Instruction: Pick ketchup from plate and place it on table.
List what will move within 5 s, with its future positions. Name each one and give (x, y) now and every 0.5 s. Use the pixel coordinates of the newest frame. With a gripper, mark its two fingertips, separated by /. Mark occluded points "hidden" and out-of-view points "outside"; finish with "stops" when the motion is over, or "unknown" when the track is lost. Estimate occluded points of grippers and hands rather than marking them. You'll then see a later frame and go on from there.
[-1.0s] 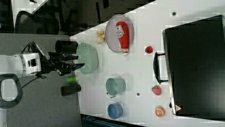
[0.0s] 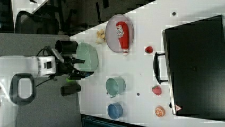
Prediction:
red ketchup bottle: (123, 37) (123, 37) (123, 37) (123, 37) (123, 37) (121, 36) (119, 36) (115, 37) (95, 46) (103, 57) (124, 70)
black robot gripper: (85, 61)/(94, 73) (97, 55)/(106, 64) (107, 49)/(115, 55) (115, 43)/(122, 47) (123, 38)/(128, 39) (122, 37)/(127, 38) (121, 36)/(126, 37) (118, 37)/(123, 37) (100, 46)/(104, 47) (108, 58)/(112, 59) (128, 71)/(132, 72)

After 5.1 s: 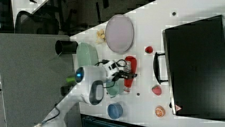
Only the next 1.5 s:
red ketchup bottle: (129, 73) (133, 73) (135, 73) (135, 73)
black robot gripper: (133, 74)/(137, 75) (132, 72)/(137, 73) (122, 68)/(128, 71) (97, 60)/(107, 70)

